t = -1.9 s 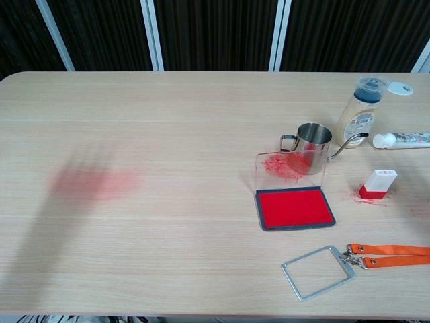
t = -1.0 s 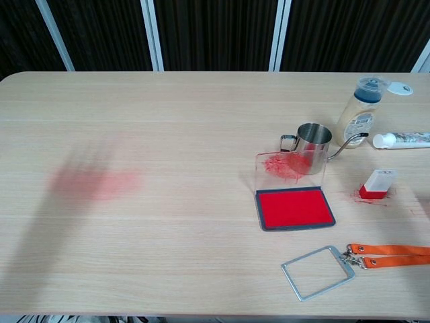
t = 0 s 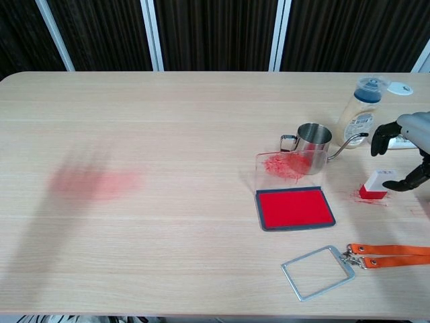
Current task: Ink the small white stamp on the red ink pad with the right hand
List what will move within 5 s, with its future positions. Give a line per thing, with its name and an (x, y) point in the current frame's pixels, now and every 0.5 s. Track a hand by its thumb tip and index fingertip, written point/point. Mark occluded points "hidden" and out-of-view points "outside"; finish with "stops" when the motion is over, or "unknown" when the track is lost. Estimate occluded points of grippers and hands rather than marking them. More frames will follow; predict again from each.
small white stamp with red base: (378, 184) (378, 184) (378, 184) (378, 184) (378, 185) (376, 182) (381, 182) (366, 185) (331, 192) (306, 196) (306, 196)
right robot hand: (384, 184)/(374, 154) (384, 187)/(377, 166) (382, 188)/(377, 172) (382, 187)/(378, 174) (380, 187)/(376, 174) (380, 183)/(375, 170) (385, 183)/(379, 169) (370, 188)/(363, 173) (334, 195)/(329, 179) (309, 198)/(305, 183) (309, 199)/(306, 184)

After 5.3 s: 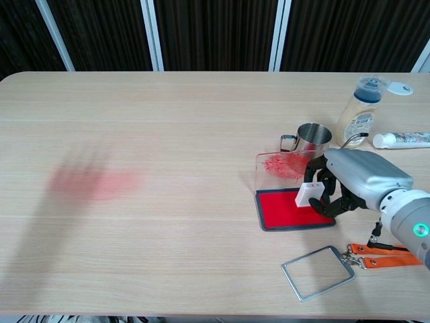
small white stamp with red base: (308, 198) (310, 201) (309, 192) (305, 195) (304, 197) (305, 198) (321, 185) (359, 174) (373, 180) (368, 190) (368, 192)
right robot hand: (310, 201)/(308, 186) (312, 205)/(309, 190) (311, 196)/(309, 180) (307, 197)/(305, 183) (306, 201)/(304, 187) (306, 202)/(304, 187) (323, 189)/(321, 173) (361, 178)/(359, 161) (375, 184)/(373, 168) (370, 194)/(368, 178) (370, 195)/(368, 180)

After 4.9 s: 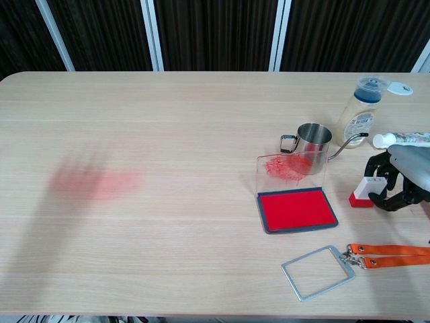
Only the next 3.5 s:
small white stamp with red base: (368, 192) (369, 194) (370, 195) (370, 196) (372, 199) stops
right robot hand: (370, 195)/(368, 180) (372, 196)/(369, 182) (372, 199)/(370, 184) (372, 201)/(370, 185) (372, 205)/(370, 185) (373, 212)/(362, 174) (375, 218)/(359, 153) (418, 174)/(394, 90)

